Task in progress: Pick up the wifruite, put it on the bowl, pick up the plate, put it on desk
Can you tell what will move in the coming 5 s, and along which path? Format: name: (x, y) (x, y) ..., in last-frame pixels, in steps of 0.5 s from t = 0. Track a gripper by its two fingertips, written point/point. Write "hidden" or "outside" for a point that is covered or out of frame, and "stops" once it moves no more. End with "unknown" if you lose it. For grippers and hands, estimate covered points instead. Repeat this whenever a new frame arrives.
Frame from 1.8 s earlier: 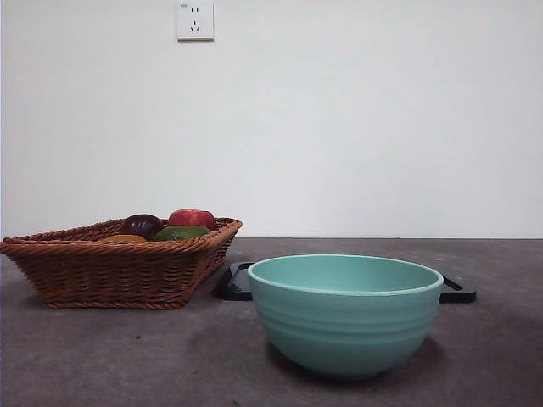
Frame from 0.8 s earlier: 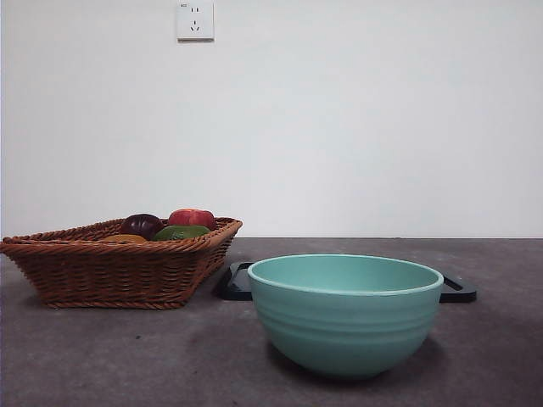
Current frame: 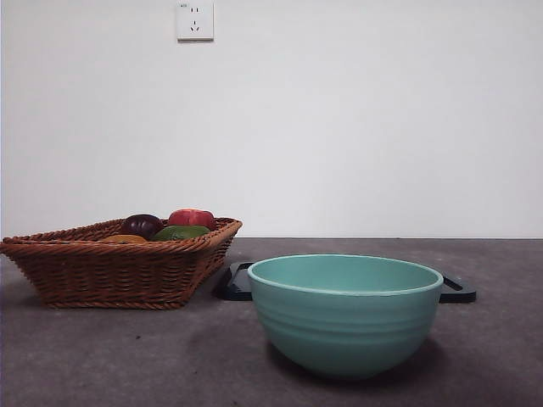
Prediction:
orange-brown kiwifruit: (124, 256) (124, 256) (124, 256) (124, 256) (124, 256) (124, 256) (124, 256) (124, 256) (131, 207) (200, 123) (296, 192)
left gripper: outside outside outside outside outside (61, 142)/(133, 118) (88, 224)/(157, 221) (94, 260)/(154, 257) (105, 206)/(159, 210) (166, 123)/(232, 123) (262, 195)/(333, 202)

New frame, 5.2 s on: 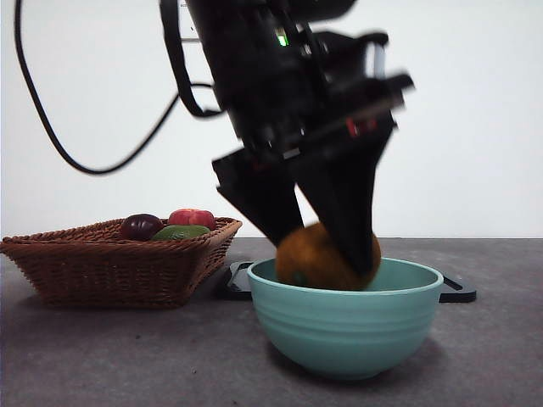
orange-brown kiwifruit: (327, 258) (333, 307) (350, 315) (350, 315) (350, 315) (350, 315) (350, 315) (349, 314) (340, 311) hidden (332, 252)
teal ribbed bowl: (345, 315) (343, 315) (345, 315) (345, 315) (345, 315) (345, 315) (345, 315) (344, 314) (331, 302) (322, 193) (326, 237)
left gripper: (299, 259)/(367, 275) (310, 309)/(374, 325) (325, 228)/(392, 227) (187, 41)/(235, 2) (60, 70)/(94, 0) (43, 74)/(77, 0) (50, 70)/(83, 0) stops
right gripper: outside outside outside outside outside outside (442, 118)/(495, 163) (375, 263)/(414, 269) (373, 273)/(382, 271) (362, 176)/(370, 177) (360, 225)/(367, 225)

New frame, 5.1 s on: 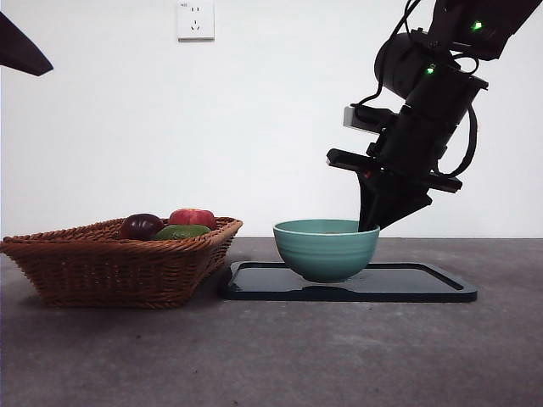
left gripper: (51, 70)/(83, 0) (52, 69)/(84, 0) (56, 67)/(89, 0) (58, 66)/(90, 0) (60, 65)/(92, 0) (98, 57)/(132, 0) (234, 73)/(270, 34) (292, 171)/(326, 162) (314, 228)/(346, 230) (318, 256)/(348, 260) (314, 263)/(341, 269)
right gripper: (360, 239)/(366, 239) (359, 216)/(379, 221) (380, 92)/(402, 103) outside outside outside outside outside outside outside outside

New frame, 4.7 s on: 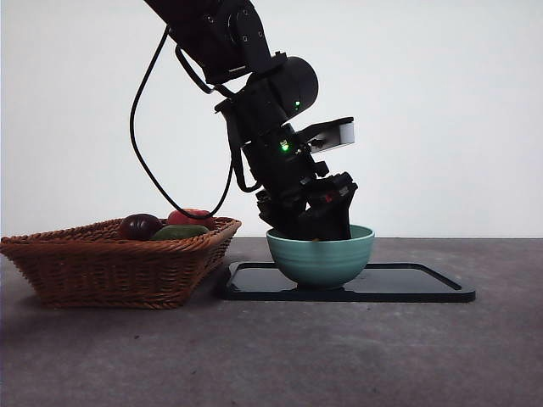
orange-brown kiwifruit: (322, 257) hidden (287, 32) hidden (120, 129) (119, 233) (123, 254) stops
left gripper: (316, 263)/(345, 268) (312, 259)/(337, 266) (278, 68)/(317, 65) outside (98, 120)/(156, 126) (99, 228)/(151, 232) (103, 246)/(149, 249) (109, 200)/(160, 195) (117, 129)/(171, 105) (60, 25)/(106, 10) (51, 6)/(97, 0)

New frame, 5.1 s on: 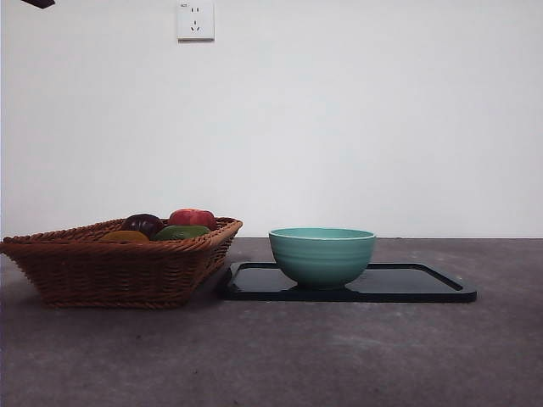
teal ribbed bowl: (322, 258) (322, 258) (322, 258) (322, 258) (342, 161) (369, 110) (378, 192) (348, 289) (342, 309) stops
right gripper: outside (377, 72)/(427, 99) (351, 183)/(397, 196) (350, 242)/(378, 247) (377, 147)/(393, 149) (411, 92)/(420, 93) (421, 169)/(432, 170) (395, 260)/(406, 261) (387, 242)/(409, 246) (390, 54)/(428, 73) outside

